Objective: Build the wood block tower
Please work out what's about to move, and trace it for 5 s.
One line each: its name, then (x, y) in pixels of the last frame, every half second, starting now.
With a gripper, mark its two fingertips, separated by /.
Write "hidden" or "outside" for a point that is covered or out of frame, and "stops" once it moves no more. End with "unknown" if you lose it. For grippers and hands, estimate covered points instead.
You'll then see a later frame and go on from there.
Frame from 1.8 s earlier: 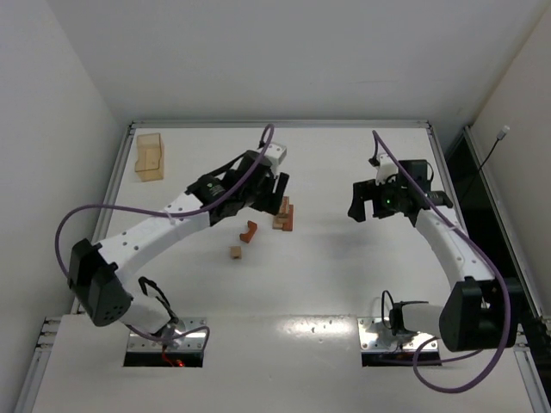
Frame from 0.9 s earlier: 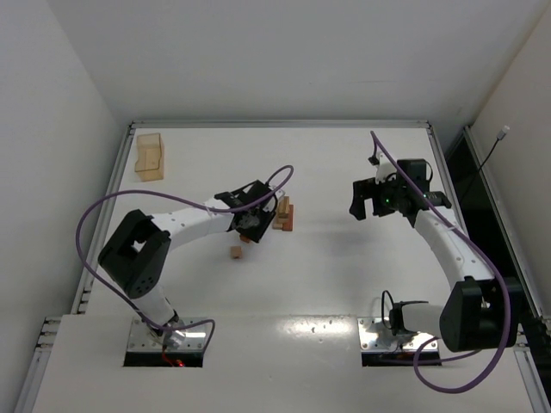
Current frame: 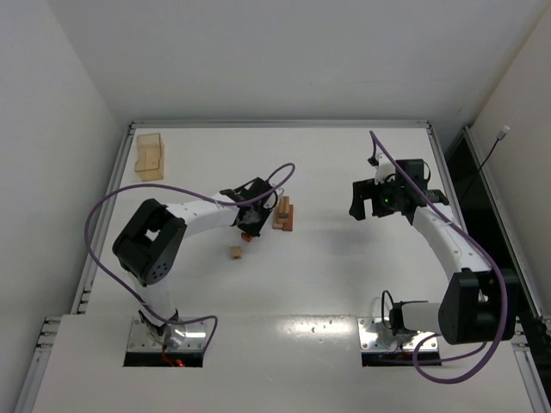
reddish-brown arch block: (250, 231) (239, 206) (242, 177) (249, 167) (254, 166) (257, 165) (258, 167) stops
robot's left gripper: (254, 232)/(255, 233) (237, 199)/(238, 199) (248, 179)/(248, 178) (251, 164)/(252, 164) (259, 164)/(260, 164) (262, 165)/(263, 164) stops
robot's right gripper: (350, 212)/(374, 205) (344, 205)/(366, 201) (307, 177)/(326, 169) (271, 184)/(289, 179) (251, 177)/(267, 174) (250, 177)/(266, 174) (259, 173)/(270, 171) (263, 172)/(272, 172) (260, 174)/(268, 174) (258, 177)/(264, 178) (259, 177)/(263, 178)

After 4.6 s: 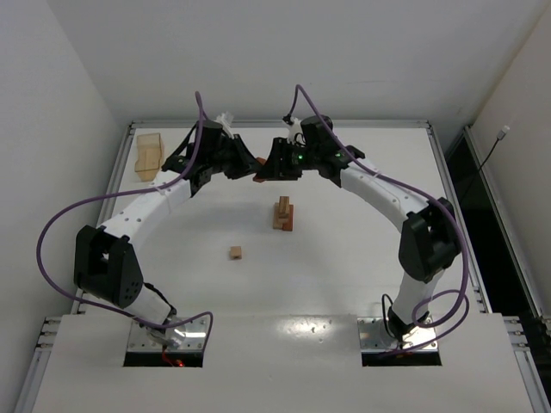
reddish-brown arch block: (259, 169) (260, 171) (267, 173) (287, 181) (290, 184) (287, 190) (286, 195) stops
robot's left gripper: (263, 169)/(264, 168) (262, 169)/(263, 168) (249, 171)/(270, 161) (205, 167)/(229, 157) (194, 180)/(218, 172) (194, 178)/(217, 171) (196, 180)/(218, 173) (192, 186)/(220, 177) stops
robot's right gripper: (258, 177)/(264, 178) (259, 177)/(263, 178) (262, 180)/(266, 181) (293, 185)/(299, 184) (287, 190)/(293, 190) (286, 200)/(292, 200) stops

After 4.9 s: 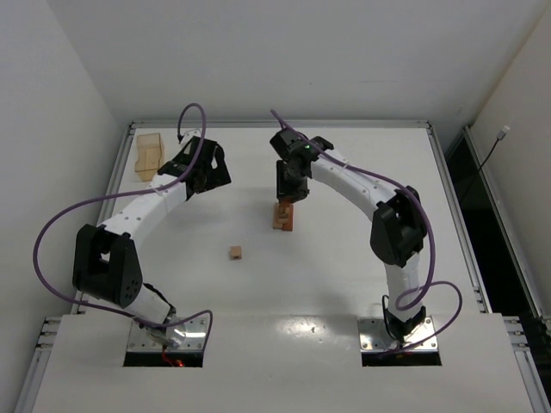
robot's left gripper: (194, 189)/(222, 180) (195, 189)/(223, 181) (194, 190)/(222, 181) (195, 190)/(222, 181) (195, 191)/(222, 182) (196, 190)/(223, 181) (198, 195)/(226, 193) (216, 235)/(242, 233) (228, 254)/(246, 252) (232, 254)/(246, 252) (235, 252)/(245, 251)
robot's right gripper: (282, 201)/(288, 201) (282, 202)/(288, 203) (282, 204)/(288, 204) (281, 206)/(287, 206) (278, 208)/(289, 208) (272, 212)/(295, 211) (285, 212)/(310, 199) (344, 221)/(372, 203) (363, 211)/(393, 196) (363, 212)/(393, 198) (359, 211)/(388, 198)

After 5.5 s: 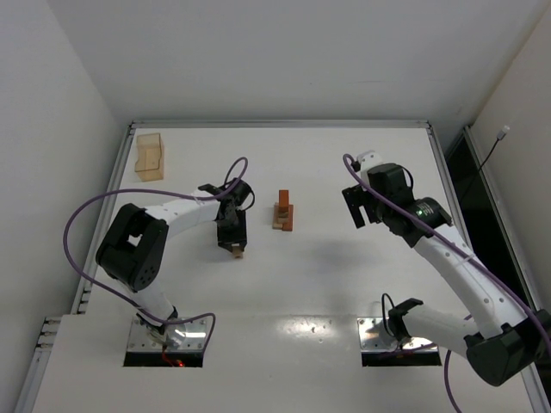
small light wood cube: (238, 252) (251, 214) (265, 187) (273, 184) (280, 190) (283, 191) stops
robot's left gripper: (237, 251)/(243, 251) (247, 220)/(253, 219) (267, 172)/(273, 172) (273, 186)/(278, 186) (279, 191)/(285, 191) (282, 189)/(288, 189) (283, 193)/(289, 193) (282, 193)/(288, 193) (282, 193)/(288, 193) (278, 193)/(292, 193) (277, 182)/(298, 185)
robot's right gripper: (358, 211)/(384, 199) (357, 212)/(382, 202) (354, 209)/(378, 204) (351, 206)/(374, 204) (350, 207)/(371, 206) (350, 207)/(371, 206) (350, 206)/(371, 206) (352, 205)/(372, 206) (353, 205)/(372, 205) (353, 205)/(373, 205) (353, 213)/(379, 211)

